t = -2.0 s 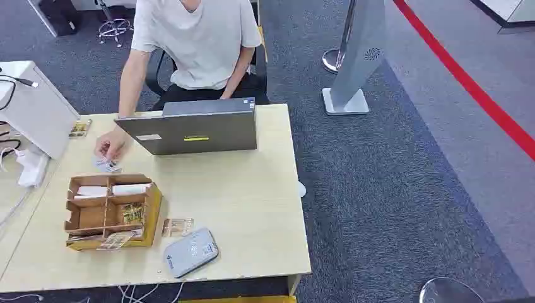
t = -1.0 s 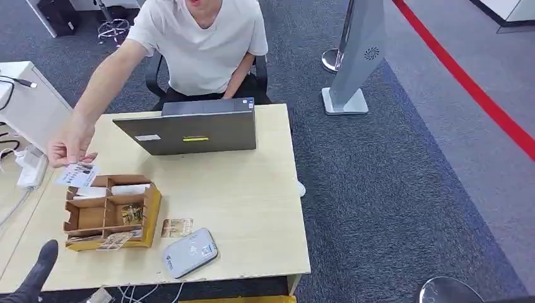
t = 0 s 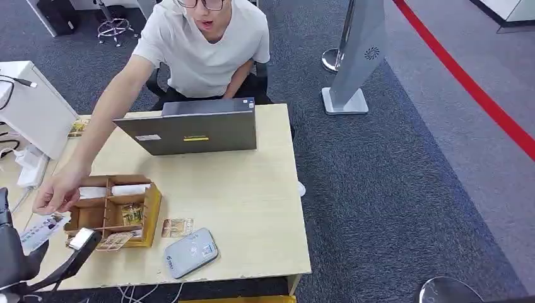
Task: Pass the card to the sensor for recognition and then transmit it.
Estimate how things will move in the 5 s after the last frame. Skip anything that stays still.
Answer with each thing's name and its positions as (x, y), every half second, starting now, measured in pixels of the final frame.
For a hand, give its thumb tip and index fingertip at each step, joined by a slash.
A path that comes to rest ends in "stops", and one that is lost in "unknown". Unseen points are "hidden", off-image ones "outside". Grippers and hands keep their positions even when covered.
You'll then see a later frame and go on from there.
white ID card: (43, 230) (41, 220) (35, 213) hidden (160, 209) hidden (181, 242) (147, 207) (86, 169) (49, 161) (64, 153)
robot hand: (45, 242)/(3, 190) (38, 230)/(19, 203) (34, 223)/(31, 215) (67, 222)/(65, 213) (144, 217)/(143, 207) (164, 230)/(164, 219) (173, 246)/(176, 234) (142, 214)/(142, 203) (84, 176)/(81, 165) (49, 170)/(44, 156) (57, 179)/(53, 157)
human hand on the left: (49, 210)/(38, 212) (44, 211)/(32, 214) (65, 165)/(55, 166) (110, 100)/(102, 99) outside outside outside outside (156, 93)/(147, 99) (66, 133)/(66, 143) (65, 149)/(60, 154)

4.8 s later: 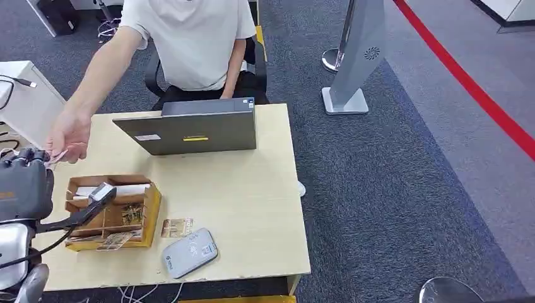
white ID card: (53, 160) (81, 143) (110, 126) (127, 116) hidden hidden hidden hidden hidden hidden hidden
robot hand: (49, 172)/(44, 156) (68, 191)/(66, 160) (87, 210)/(87, 163) (103, 234)/(106, 178) (111, 256)/(116, 201) (110, 264)/(113, 209) (108, 270)/(109, 215) (108, 276)/(108, 221) (106, 274)/(103, 220) (99, 267)/(93, 214) (100, 266)/(93, 214)
human hand on the left: (54, 155)/(50, 160) (80, 140)/(74, 145) (106, 125)/(98, 131) (121, 121)/(111, 128) (122, 121)/(109, 125) (139, 106)/(121, 107) (171, 101)/(159, 104) (188, 97)/(181, 103) stops
human hand on the right: outside outside outside (217, 101)/(218, 108) (217, 101)/(218, 108) (211, 101)/(213, 108) (198, 100)/(201, 106) (194, 101)/(197, 107) (200, 102)/(202, 109) outside outside

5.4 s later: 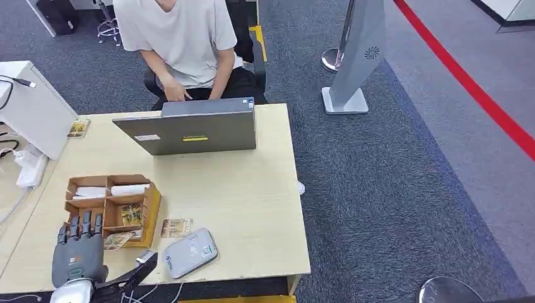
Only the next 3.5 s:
tan printed card: (115, 241) (117, 241) (119, 240) (118, 241) (117, 242) (117, 241) hidden (62, 162)
robot hand: (104, 267)/(99, 215) (109, 266)/(105, 214) (113, 264)/(110, 215) (115, 256)/(112, 223) (116, 248)/(115, 230) (108, 231)/(106, 217) (81, 190)/(78, 177) (60, 162)/(56, 146)
human hand on the right: outside outside outside outside outside (166, 103)/(167, 101) (103, 134)/(95, 111) (82, 162)/(64, 130)

